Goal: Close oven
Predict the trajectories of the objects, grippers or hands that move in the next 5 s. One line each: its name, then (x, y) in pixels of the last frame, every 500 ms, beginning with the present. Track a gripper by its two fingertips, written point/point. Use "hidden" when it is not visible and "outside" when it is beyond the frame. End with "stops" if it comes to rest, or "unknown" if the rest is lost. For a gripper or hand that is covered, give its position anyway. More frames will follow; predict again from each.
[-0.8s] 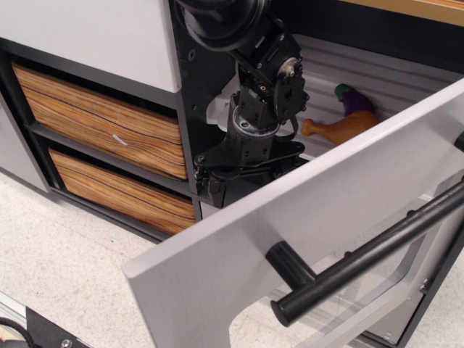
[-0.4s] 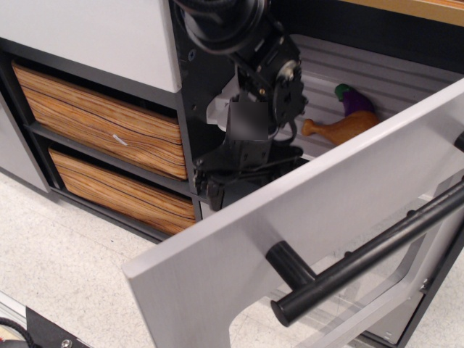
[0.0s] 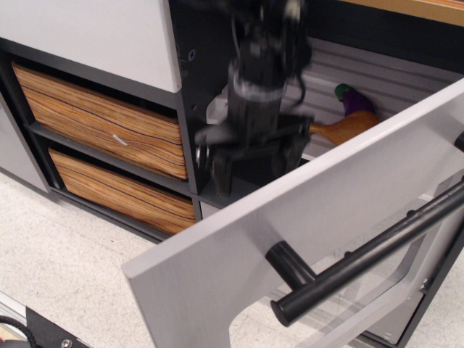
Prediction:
grey oven door with black handle: (319, 250) (319, 250) (319, 250) (318, 249) (318, 249) (304, 225) (293, 178) (303, 145) (313, 134) (318, 129) (320, 128)
black robot gripper: (223, 195)/(286, 181) (259, 175)/(335, 155) (293, 169)/(378, 145) (323, 186)/(413, 158) (353, 203)/(447, 172) (340, 183)/(430, 151) (289, 152)/(375, 124) (250, 182)/(329, 165) (240, 205)/(308, 195) (246, 183)/(310, 170) (244, 181)/(309, 168)

